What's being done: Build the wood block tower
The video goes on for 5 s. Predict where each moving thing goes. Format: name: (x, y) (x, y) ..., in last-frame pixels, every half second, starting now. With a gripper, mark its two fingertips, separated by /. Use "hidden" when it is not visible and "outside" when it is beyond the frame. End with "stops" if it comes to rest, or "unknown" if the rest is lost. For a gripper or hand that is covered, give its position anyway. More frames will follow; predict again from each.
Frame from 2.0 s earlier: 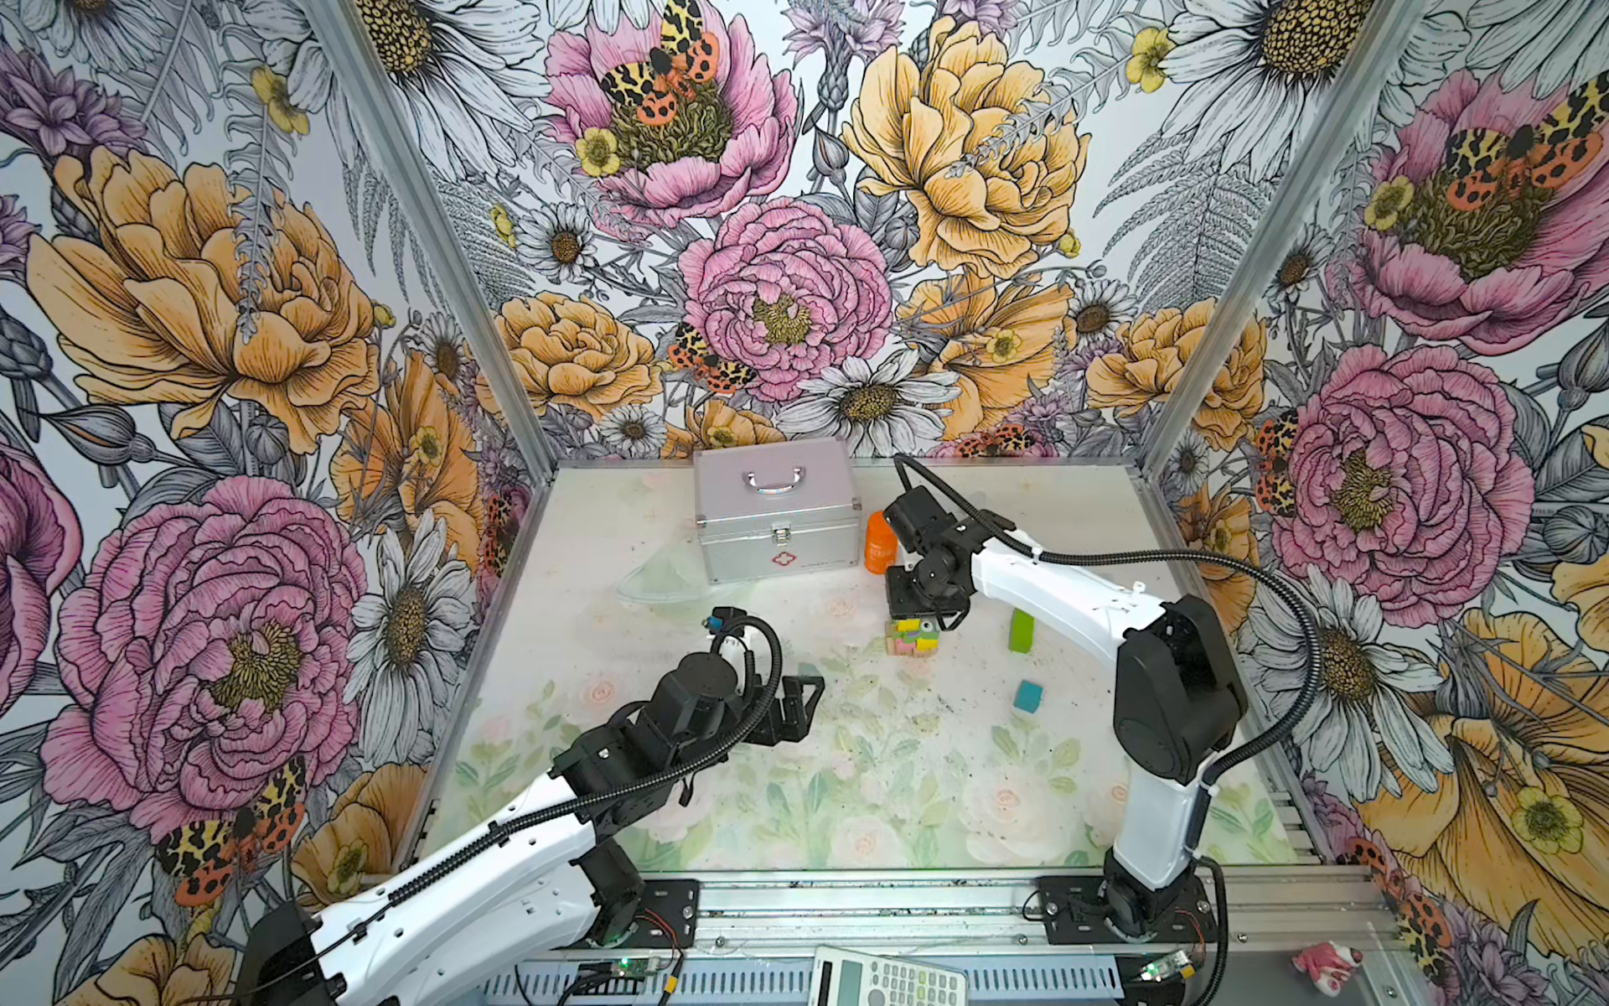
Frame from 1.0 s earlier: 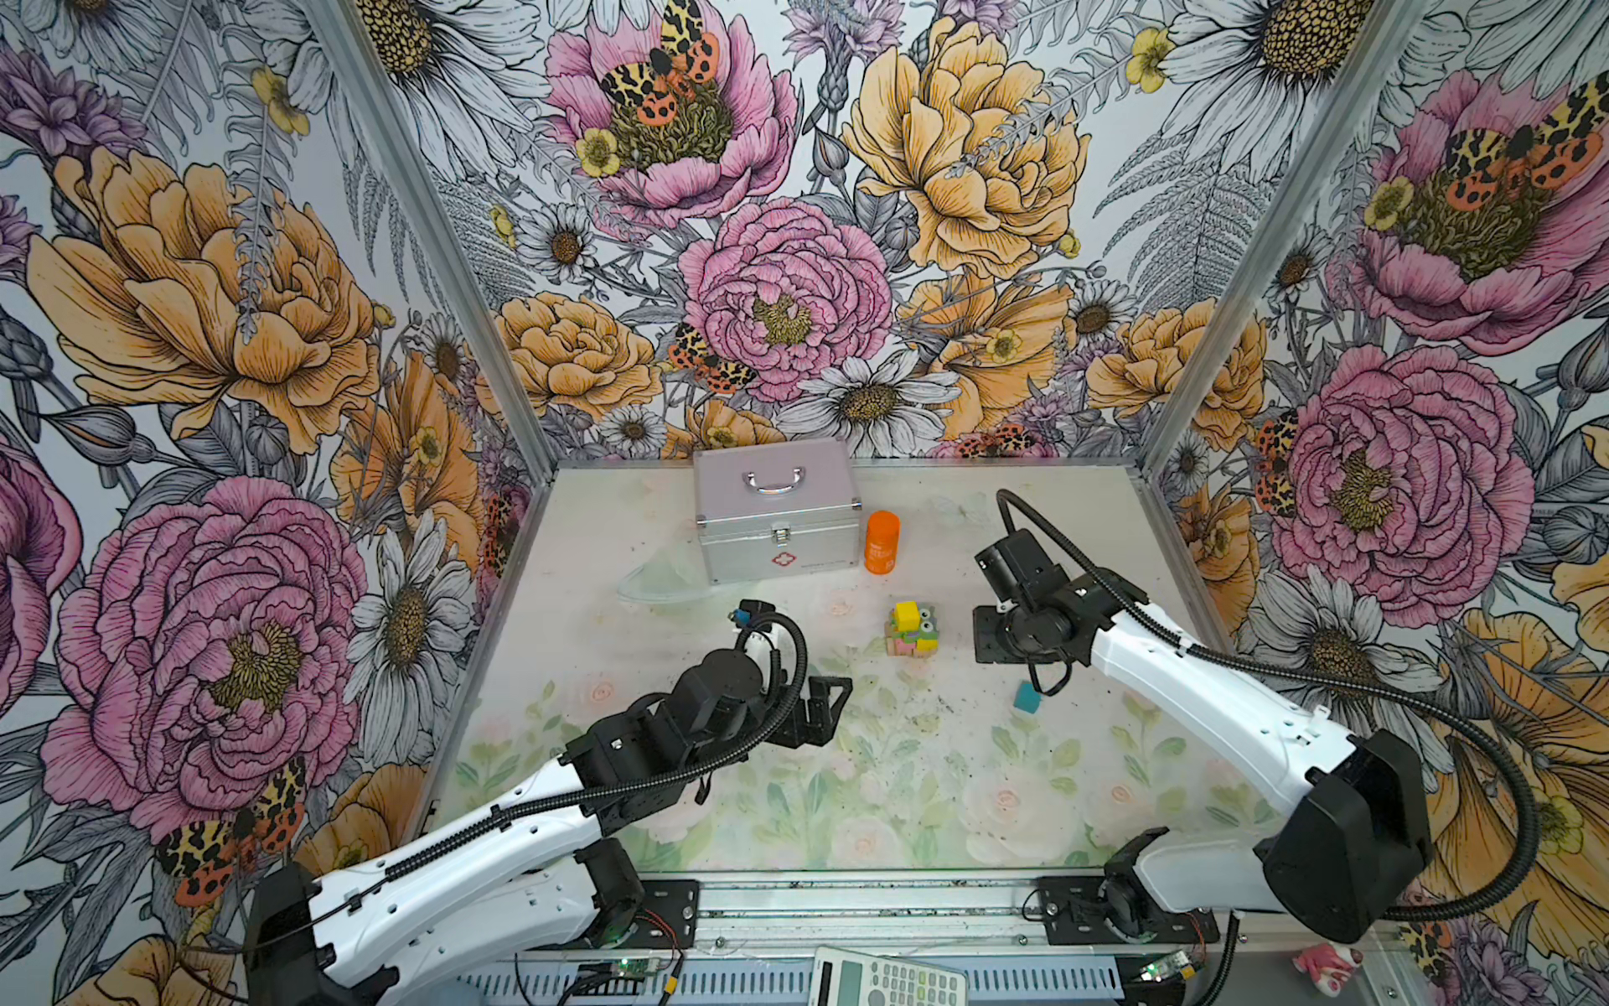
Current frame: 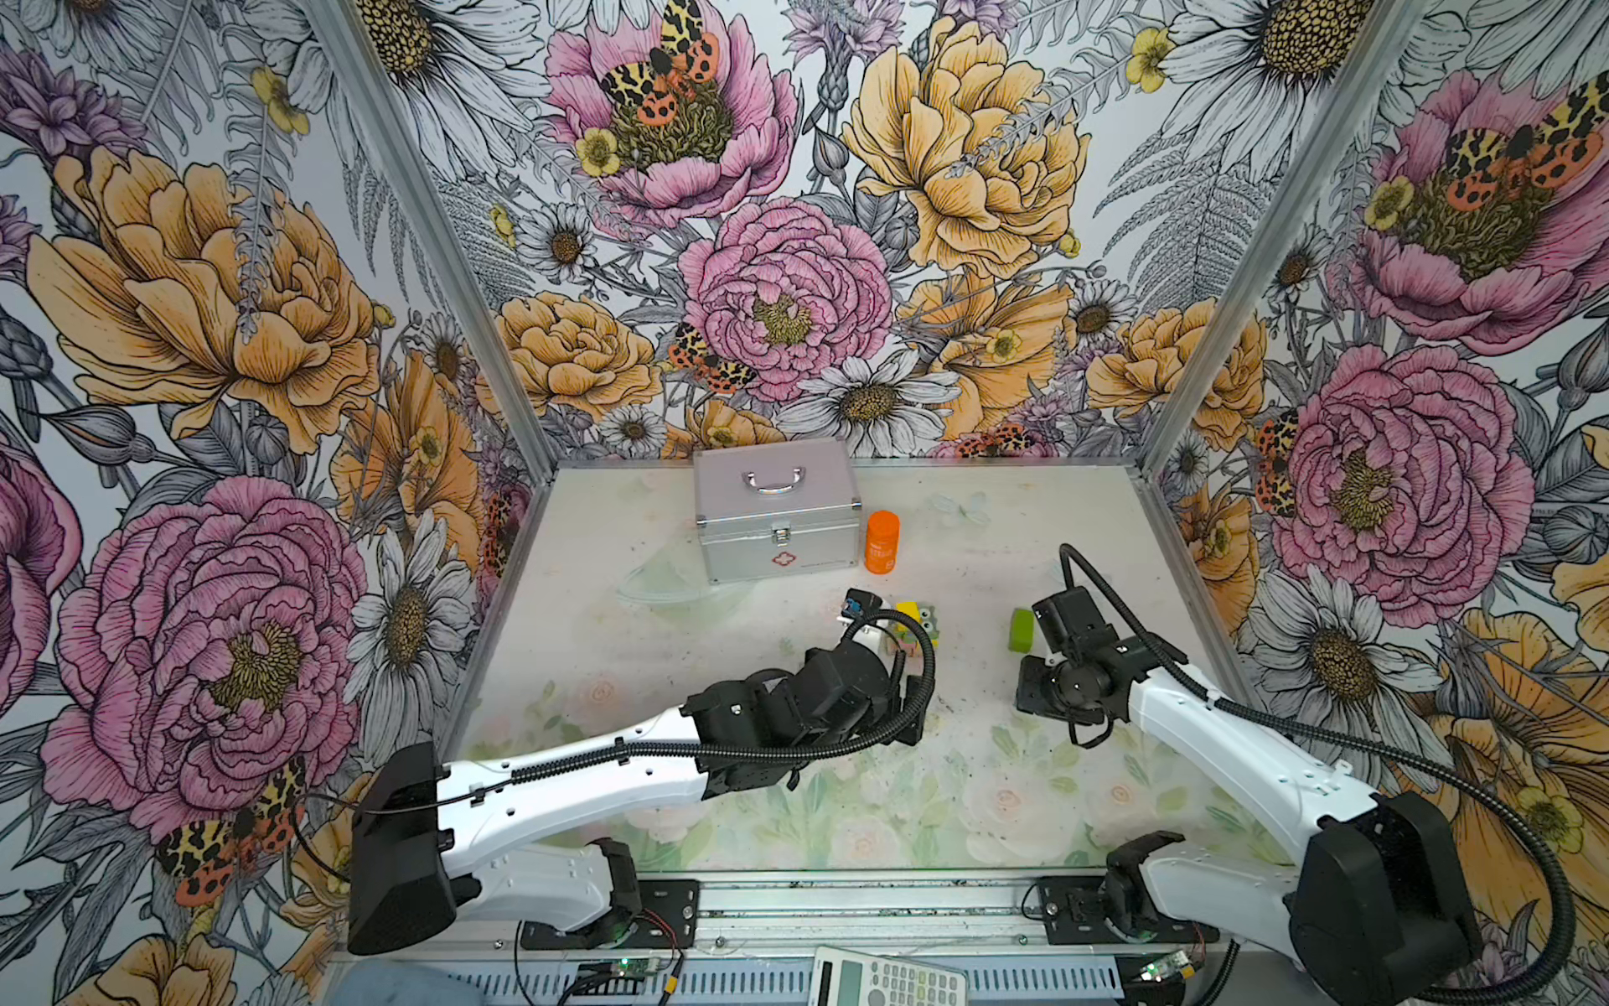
robot's left gripper: (861, 663)/(932, 685) (827, 650)/(896, 664) (813, 646)/(880, 658) (811, 646)/(878, 657) (808, 645)/(875, 656) (802, 650)/(868, 660) (798, 648)/(864, 657) (783, 648)/(845, 652) stops
robot's right gripper: (1020, 694)/(1052, 702) (1013, 693)/(1046, 701) (1014, 685)/(1046, 694) (1016, 685)/(1048, 693) (1017, 682)/(1049, 691) (1019, 679)/(1051, 688) (1025, 668)/(1063, 680) (1036, 678)/(1084, 698) (1036, 679)/(1079, 701) (1025, 687)/(1063, 705) (1018, 693)/(1047, 706)

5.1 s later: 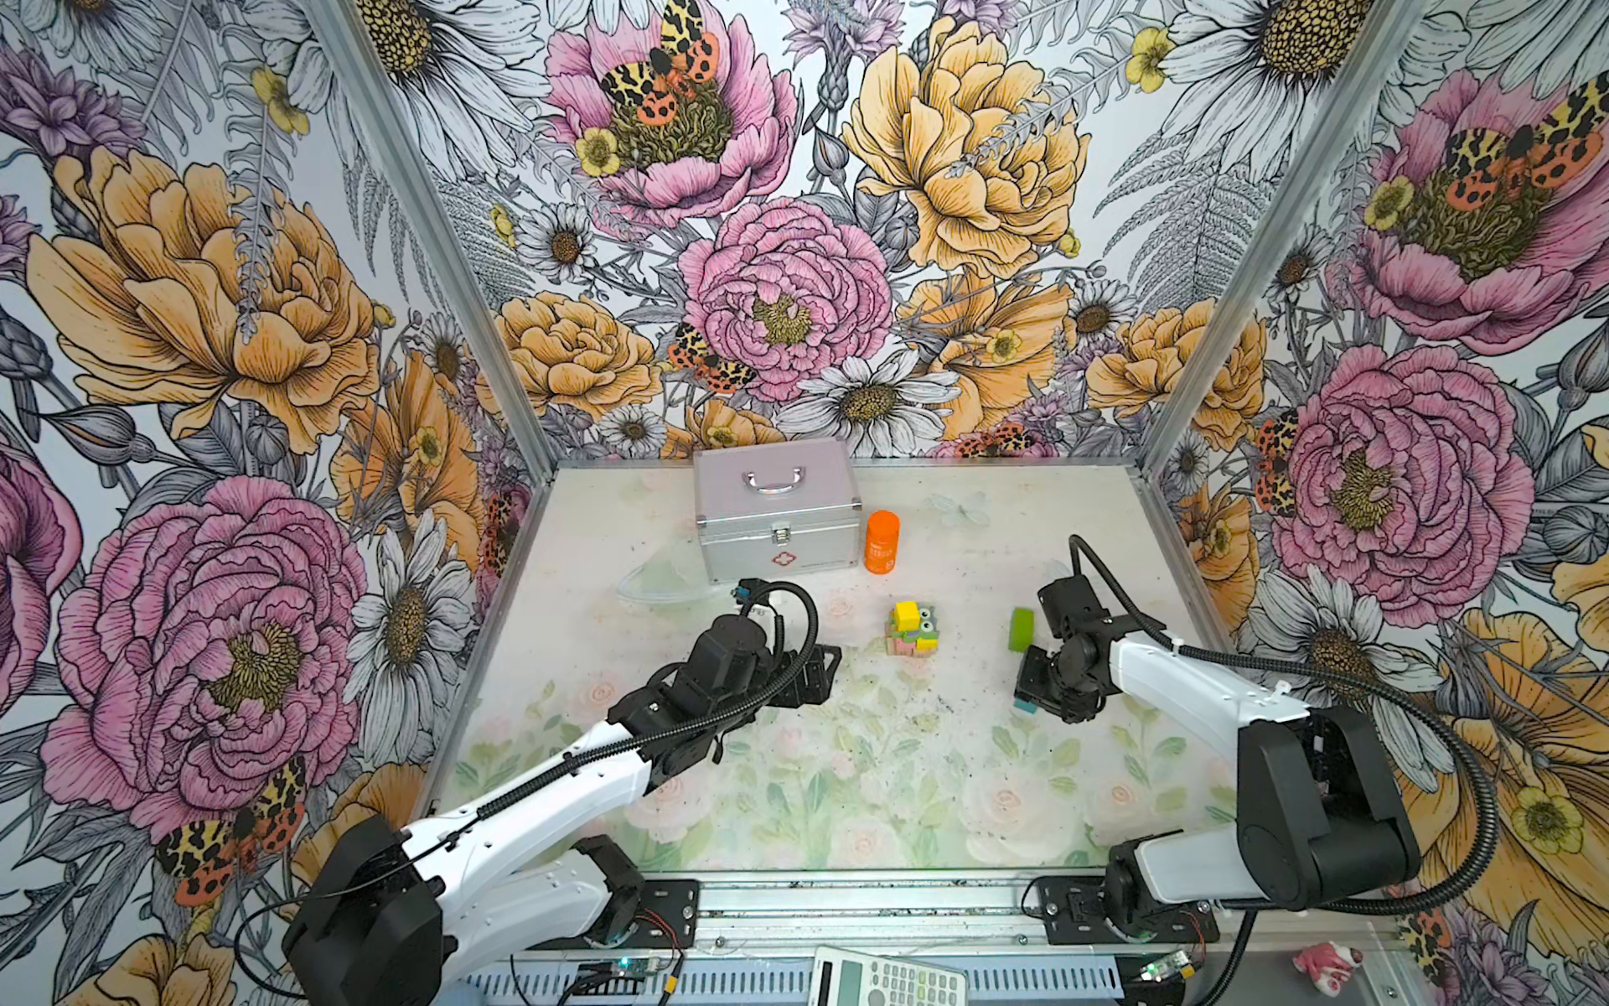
teal cube: (1028, 697) (1028, 695) (1028, 694) (1026, 683) (1024, 684) (999, 638) (978, 627) (958, 622) (938, 617) stops
robot's right gripper: (1017, 694)/(1046, 707) (1019, 691)/(1041, 700) (1020, 690)/(1039, 698) (1018, 677)/(1037, 684) (1018, 677)/(1036, 684) (993, 631)/(1011, 637) (956, 604)/(974, 609) (940, 601)/(957, 606) (932, 605)/(949, 609) stops

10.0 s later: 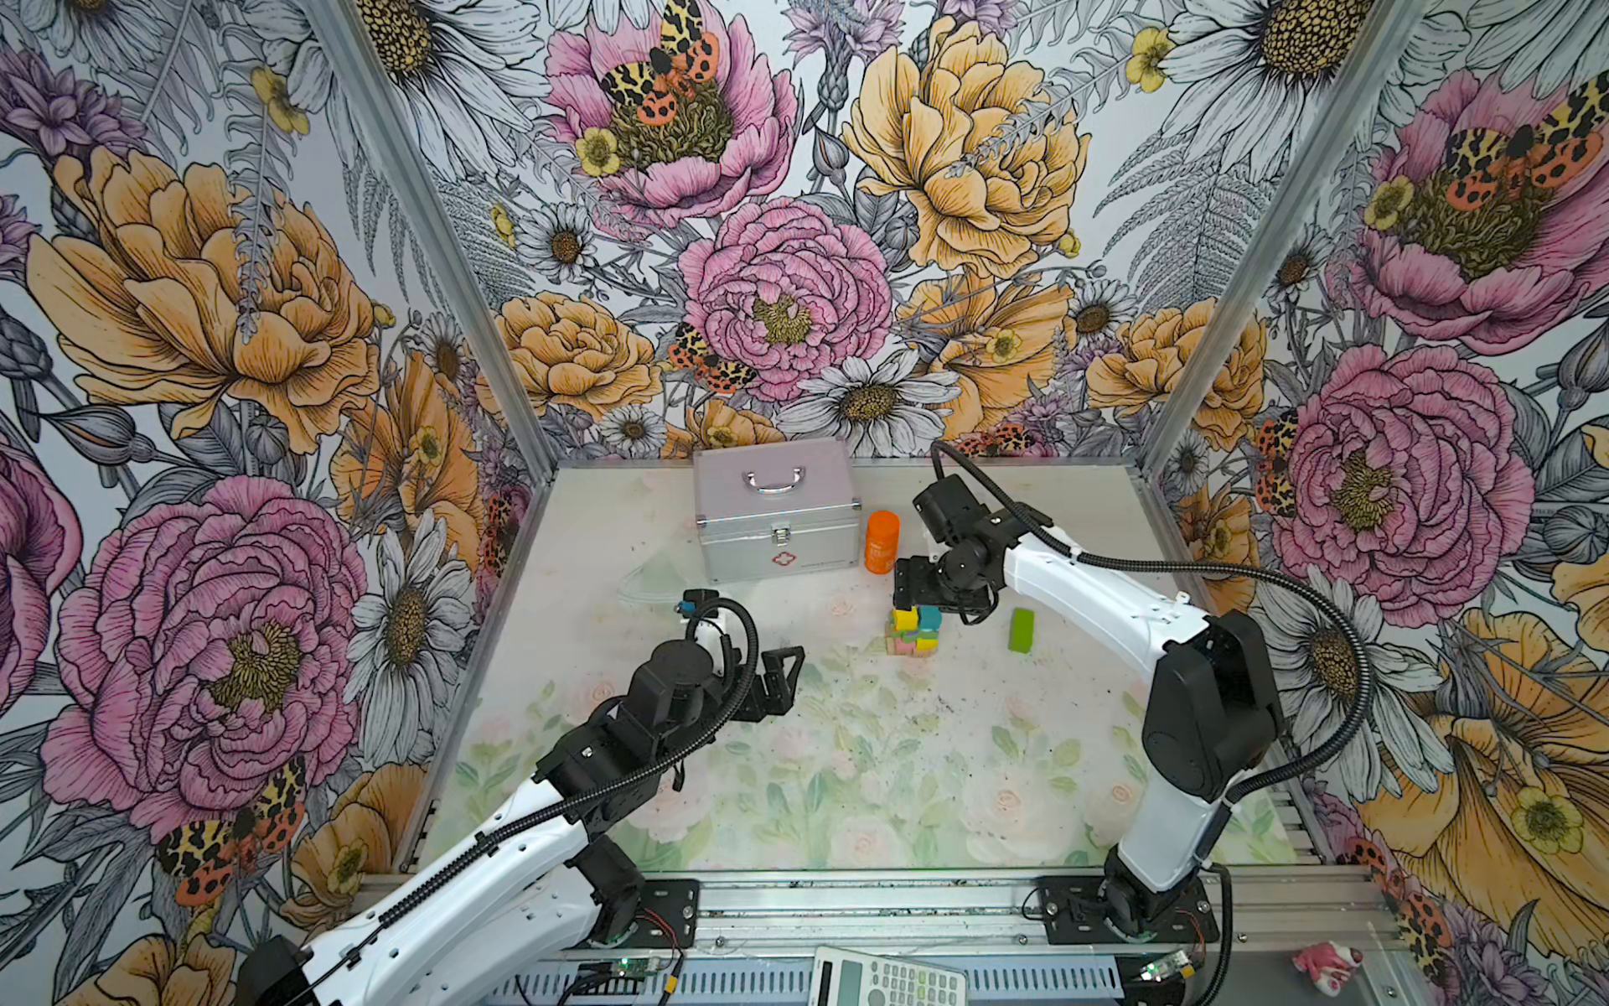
robot's left gripper: (741, 653)/(801, 653) (734, 653)/(794, 653) (729, 654)/(789, 653) (725, 653)/(785, 652) (722, 657)/(781, 654) (720, 657)/(780, 654) (748, 651)/(809, 654) (796, 652)/(863, 665) (776, 649)/(845, 659) (765, 643)/(834, 650) (762, 643)/(831, 649)
robot's right gripper: (898, 600)/(951, 604) (895, 604)/(948, 607) (896, 608)/(946, 610) (898, 610)/(941, 612) (896, 609)/(936, 611) (899, 590)/(949, 592) (1006, 596)/(1054, 608) (1003, 620)/(1042, 635) (994, 626)/(1030, 640) (980, 610)/(1015, 627) (985, 602)/(1023, 617)

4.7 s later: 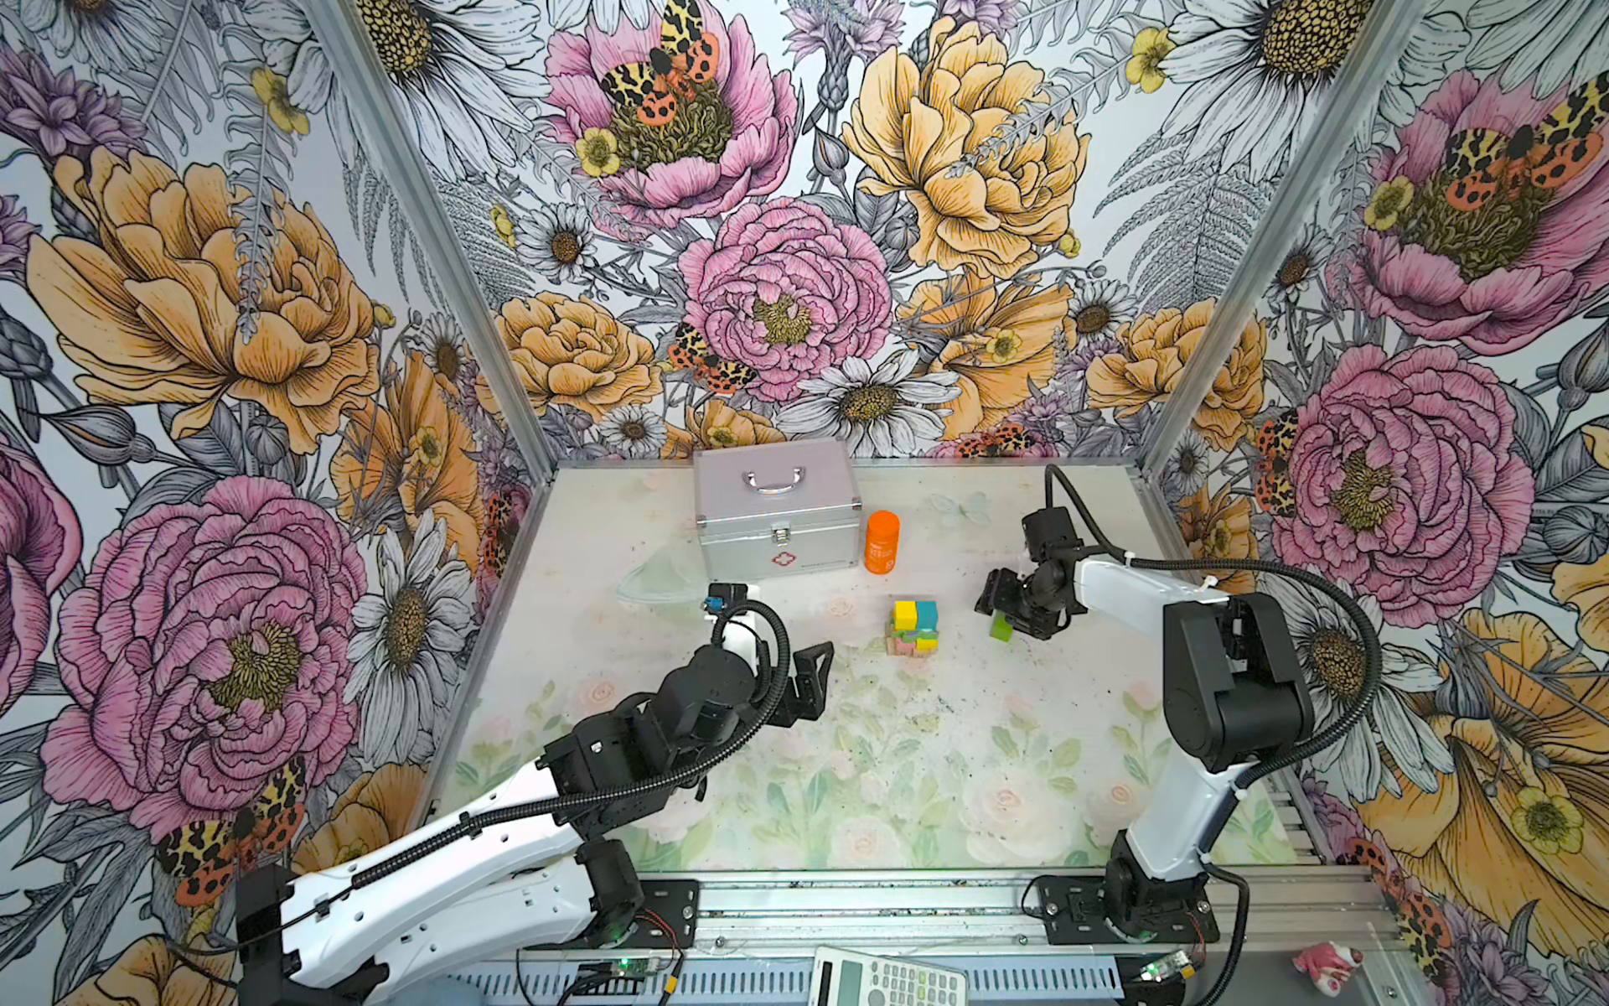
robot's left gripper: (762, 643)/(831, 649) (763, 644)/(831, 650) (749, 650)/(817, 654) (739, 651)/(806, 653) stops
robot's right gripper: (977, 607)/(1013, 624) (998, 598)/(1035, 611) (994, 588)/(1021, 597) (1009, 595)/(1036, 602) (1022, 614)/(1050, 621) (1011, 592)/(1050, 602) (1003, 599)/(1042, 607) (1015, 624)/(1051, 630) (1018, 635)/(1058, 646) (1005, 642)/(1039, 657) (981, 620)/(1014, 636)

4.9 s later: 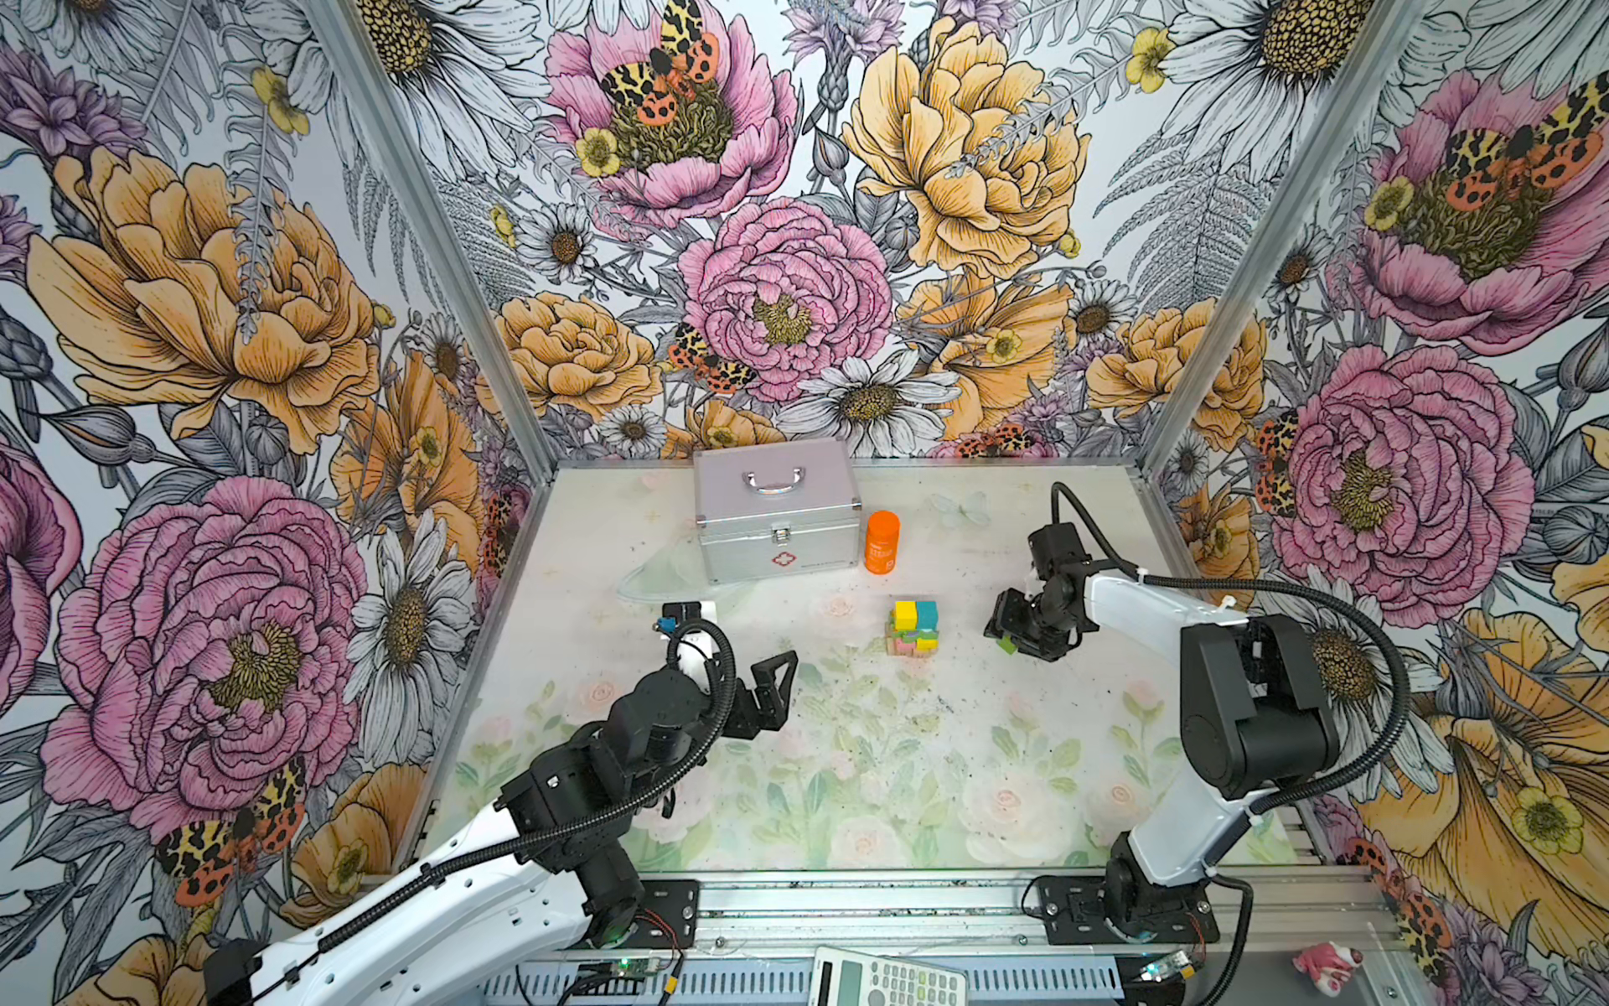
green rectangular block: (1013, 636) (1011, 621) (1011, 624) (1011, 624) (1011, 624) (1011, 624) (1011, 624) (1008, 620) (1003, 610) (975, 594) (953, 583)
robot's left gripper: (731, 655)/(795, 657) (734, 657)/(799, 659) (738, 659)/(803, 661) (736, 658)/(801, 660) (733, 656)/(798, 657) (731, 655)/(797, 655) (732, 655)/(797, 655) (729, 655)/(794, 654) (727, 654)/(792, 653) (711, 655)/(776, 652) (698, 661)/(762, 656)
robot's right gripper: (986, 633)/(1019, 648) (980, 597)/(1021, 614) (983, 617)/(1034, 624) (984, 614)/(1036, 617) (983, 613)/(1034, 615) (989, 615)/(1034, 617) (992, 619)/(1030, 620) (992, 618)/(1030, 620) (994, 605)/(1032, 610) (957, 582)/(997, 585) (926, 576)/(966, 577)

